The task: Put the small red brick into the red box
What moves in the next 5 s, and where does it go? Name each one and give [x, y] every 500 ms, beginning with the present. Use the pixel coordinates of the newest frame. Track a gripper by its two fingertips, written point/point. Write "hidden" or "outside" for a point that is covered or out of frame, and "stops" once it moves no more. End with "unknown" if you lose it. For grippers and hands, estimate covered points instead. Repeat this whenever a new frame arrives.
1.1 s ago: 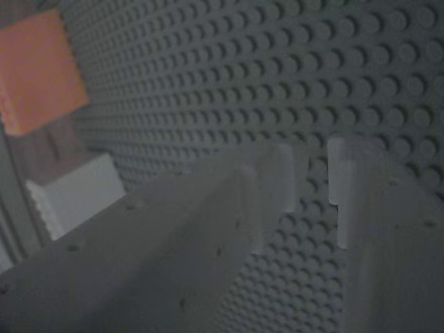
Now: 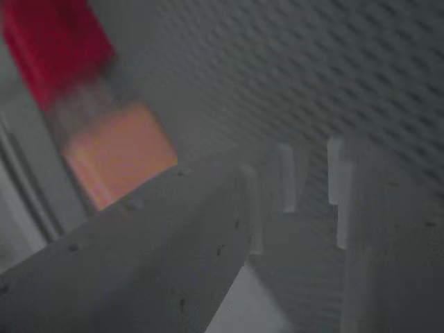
small red brick: hidden hidden hidden [292, 132] [280, 148] [280, 159] [288, 167] [296, 175] [298, 176] [298, 176] hidden
gripper: [302, 147]/[333, 143] [281, 145]/[333, 142] [260, 143]/[333, 140] [238, 141]/[333, 140] [212, 140]/[333, 140] [215, 140]/[333, 141] [236, 141]/[333, 141] [258, 142]/[333, 141] [262, 142]/[333, 141] [262, 142]/[333, 141] [253, 142]/[333, 141]

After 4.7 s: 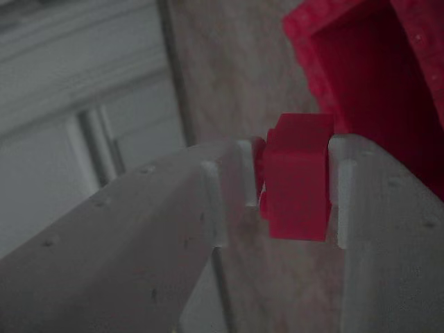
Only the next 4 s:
gripper: [262, 142]/[333, 141] [247, 141]/[333, 141] [240, 141]/[333, 141] [268, 143]/[333, 142] [297, 145]/[333, 142] [302, 146]/[333, 142] stops

